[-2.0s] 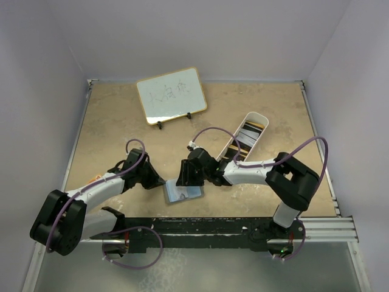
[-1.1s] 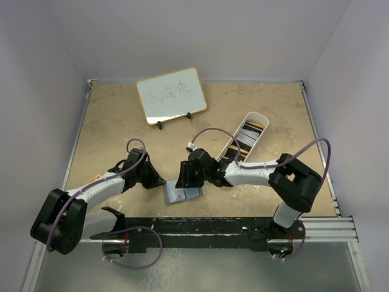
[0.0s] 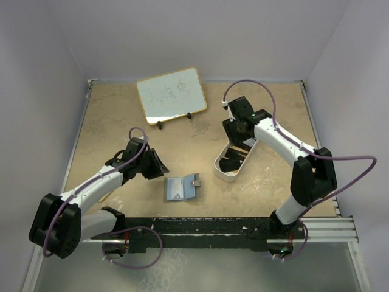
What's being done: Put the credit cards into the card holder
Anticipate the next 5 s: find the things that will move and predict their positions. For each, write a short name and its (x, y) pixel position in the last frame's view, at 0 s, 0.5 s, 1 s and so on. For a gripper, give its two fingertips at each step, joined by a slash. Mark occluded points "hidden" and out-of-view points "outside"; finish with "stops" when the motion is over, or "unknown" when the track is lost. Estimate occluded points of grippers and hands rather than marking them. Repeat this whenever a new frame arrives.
robot's left gripper: (164, 174)/(168, 171) (177, 167)/(181, 165) (204, 166)/(207, 165) (212, 162)/(214, 161) (214, 163)/(217, 161) (218, 164)/(220, 163) (217, 162)/(219, 161) (212, 155)/(216, 154) (205, 159)/(214, 154) (211, 165)/(218, 160) (213, 159)/(217, 157)
robot's right gripper: (233, 142)/(246, 137) (227, 148)/(240, 143) (225, 157)/(236, 153) (222, 158)/(229, 156) (223, 156)/(234, 154) (225, 160)/(235, 158) (221, 161)/(228, 161) (226, 148)/(235, 147) (231, 149)/(243, 146) (227, 154)/(238, 151) (222, 155)/(230, 154)

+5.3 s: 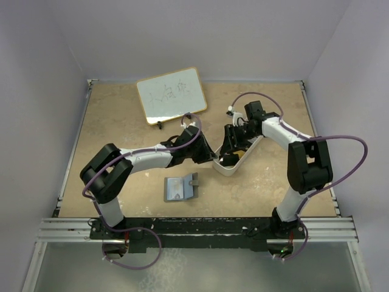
robot's right gripper: (221, 153)/(226, 152) (228, 147)/(240, 145) (224, 146)/(233, 144) (224, 147)/(230, 145) (220, 153)/(226, 153) (223, 155)/(230, 154) (221, 158)/(229, 152) (226, 158)/(231, 147) (222, 164)/(225, 152) (227, 153)/(227, 153) (227, 152)/(227, 152)

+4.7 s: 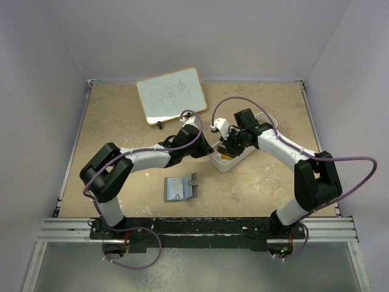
robot's right gripper: (228, 151)/(228, 151) (226, 153)/(226, 153) (223, 158)/(226, 150) (224, 156)/(224, 156) (226, 146)/(226, 145) (230, 143)/(242, 134) (229, 149)/(239, 144) (228, 149)/(235, 146) (227, 147)/(233, 145) (225, 148)/(231, 146) (222, 156)/(227, 154)

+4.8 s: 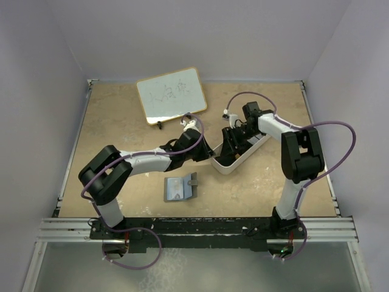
white oblong tray: (244, 145) (245, 147) (244, 146) (243, 147) (243, 147) (241, 148) (239, 150) (235, 151) (232, 149) stops
robot's left gripper: (212, 154)/(214, 154) (213, 154)/(215, 154) (212, 153)/(214, 153) (210, 143)/(211, 143) (206, 149)/(212, 148) (211, 157)/(215, 156) (202, 148)/(203, 148) (195, 145)/(197, 145) (194, 146)/(195, 146) (191, 145)/(192, 144) (194, 145)/(195, 145)
robot's right gripper: (221, 156)/(227, 154) (222, 159)/(229, 154) (229, 152)/(240, 145) (228, 154)/(241, 148) (227, 150)/(236, 147) (227, 148)/(234, 146) (226, 145)/(237, 143) (231, 149)/(246, 149) (226, 147)/(238, 148) (224, 145)/(234, 147) (217, 143)/(226, 144)

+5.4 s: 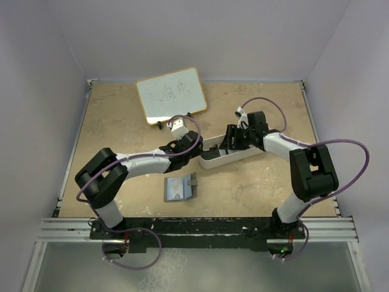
white oblong tray: (235, 148) (235, 146) (236, 144) (235, 144) (235, 144) (235, 144) (230, 143) (226, 141) stops
robot's left gripper: (197, 146)/(198, 146) (199, 147)/(200, 147) (199, 150)/(200, 149) (199, 149)/(200, 148) (195, 147)/(200, 144) (197, 123)/(206, 123) (207, 144)/(209, 145) (201, 153)/(202, 153) stops
robot's right gripper: (219, 148)/(229, 148) (213, 152)/(226, 148) (228, 148)/(228, 148) (234, 138)/(234, 138) (228, 135)/(232, 134) (229, 133)/(236, 130) (233, 130)/(243, 128) (228, 134)/(240, 128) (222, 139)/(232, 132) (213, 150)/(221, 143) (210, 154)/(218, 148)

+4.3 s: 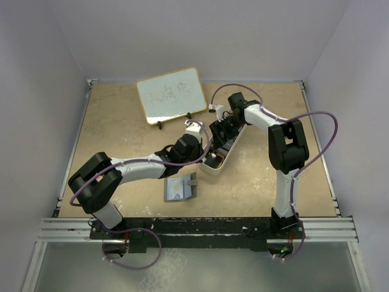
robot's right gripper: (215, 148)/(223, 141) (211, 153)/(218, 148) (211, 155)/(216, 150) (212, 154)/(215, 152) (208, 158)/(217, 150) (212, 151)/(214, 150) (214, 150)/(216, 149) (218, 150)/(221, 148) (221, 146)/(222, 146) (224, 145)/(224, 144) (225, 143)/(227, 142)

